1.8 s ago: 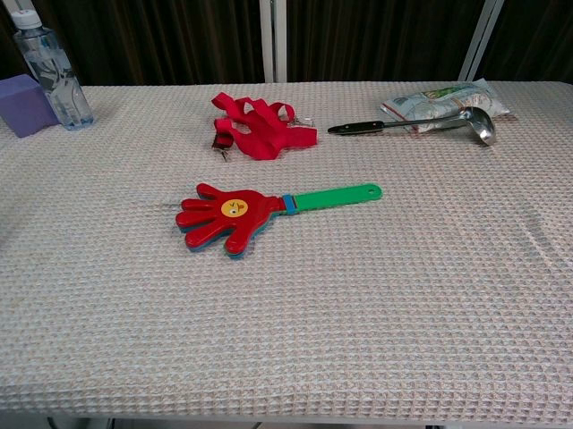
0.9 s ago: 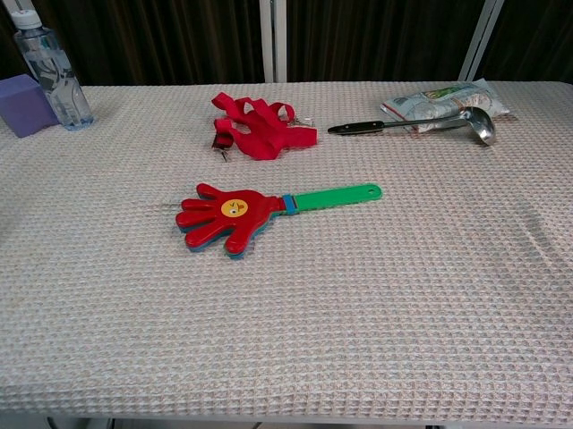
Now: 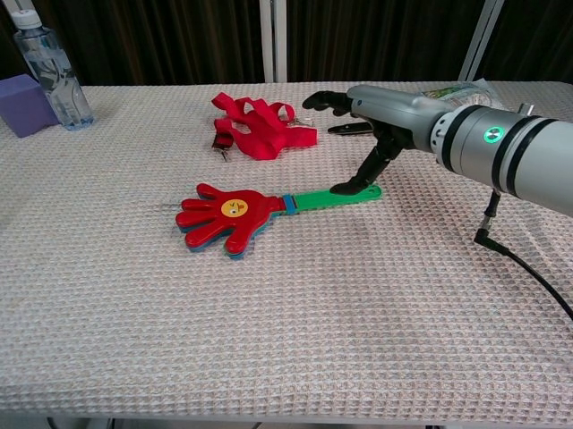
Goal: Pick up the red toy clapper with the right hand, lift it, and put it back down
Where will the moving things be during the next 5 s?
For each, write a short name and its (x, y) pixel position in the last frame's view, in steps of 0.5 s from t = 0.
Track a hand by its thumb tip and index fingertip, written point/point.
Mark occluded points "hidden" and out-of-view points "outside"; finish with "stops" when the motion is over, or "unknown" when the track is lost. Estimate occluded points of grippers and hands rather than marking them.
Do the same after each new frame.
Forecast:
red hand-shaped toy clapper: (265, 211) (265, 211) (265, 211) (265, 210) (264, 211) (259, 206) (254, 161) (326, 36) hidden (363, 79) hidden
right robot hand: (331, 189)/(304, 105) (306, 211)/(281, 146) (289, 223)/(268, 176) (280, 218)/(263, 189) (276, 216)/(263, 195) (273, 209)/(262, 189) (275, 167)/(267, 144) (322, 49)/(327, 55) (371, 4)/(366, 9) (382, 64)/(377, 38) (415, 34)/(410, 20)

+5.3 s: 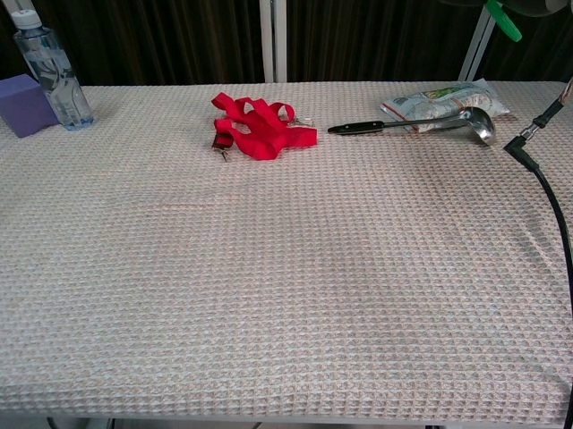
red hand-shaped toy clapper: hidden hidden hidden (388, 51) hidden hidden (337, 96) (336, 103) (334, 28) (324, 59) (306, 146)
right robot hand: (439, 0)/(434, 0) (453, 0)/(442, 0) (427, 32)/(420, 20) (406, 58)/(401, 32) (432, 13)/(420, 5) (412, 42)/(401, 32) (353, 105)/(349, 80) (353, 108)/(346, 85) (337, 51)/(342, 71) (333, 84)/(336, 95) (325, 152)/(317, 128)

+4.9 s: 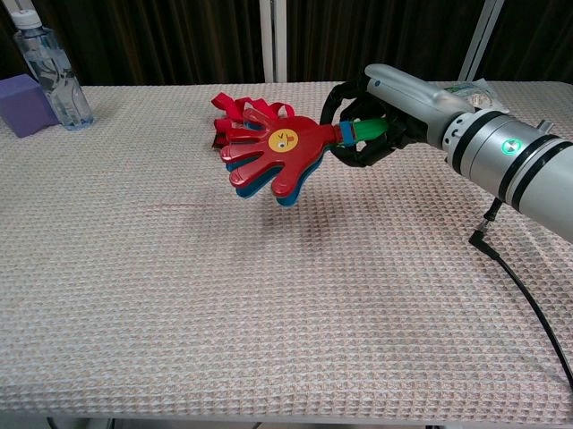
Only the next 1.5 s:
red hand-shaped toy clapper: (312, 145) (281, 153) (292, 214) (292, 215)
right robot hand: (332, 148)/(322, 125) (298, 164)/(295, 139) (374, 182)/(367, 94) (491, 171)/(488, 67)

